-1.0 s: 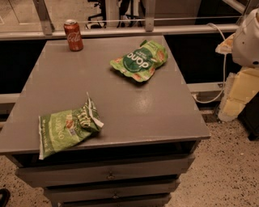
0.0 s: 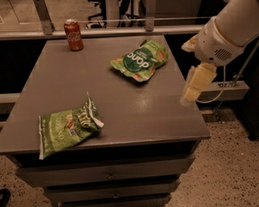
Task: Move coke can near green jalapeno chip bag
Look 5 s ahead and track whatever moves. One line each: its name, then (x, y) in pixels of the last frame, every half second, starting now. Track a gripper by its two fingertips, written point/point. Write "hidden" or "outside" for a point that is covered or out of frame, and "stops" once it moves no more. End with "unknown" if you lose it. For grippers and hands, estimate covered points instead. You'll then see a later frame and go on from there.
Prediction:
robot gripper: (184, 103)/(183, 48) (158, 92)/(160, 41) (143, 85)/(146, 36) (125, 78)/(133, 33) (102, 62)/(116, 23) (88, 55)/(105, 22) (74, 49)/(93, 20) (63, 44)/(84, 20) (59, 43)/(79, 21) (61, 38)/(73, 25) (66, 34)/(74, 25)

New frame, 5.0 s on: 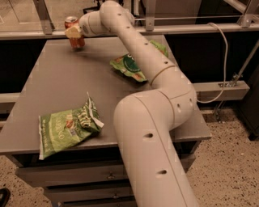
red coke can: (75, 32) (78, 29) (79, 39) (78, 53) (76, 63) (74, 73) (69, 78) (69, 80) (71, 82) stops
robot gripper: (66, 34)/(74, 25) (69, 30)/(77, 21) (71, 42)/(77, 29) (70, 58)/(76, 41) (69, 69)/(74, 50) (67, 80)/(72, 60) (62, 86)/(67, 64) (62, 87)/(67, 65) (64, 90)/(68, 64) (73, 99)/(72, 58) (88, 99)/(89, 54)

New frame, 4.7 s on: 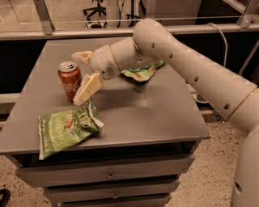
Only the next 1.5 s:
robot gripper: (76, 102)/(73, 56) (95, 98)/(97, 52) (114, 93)/(122, 49) (127, 90)/(138, 47)

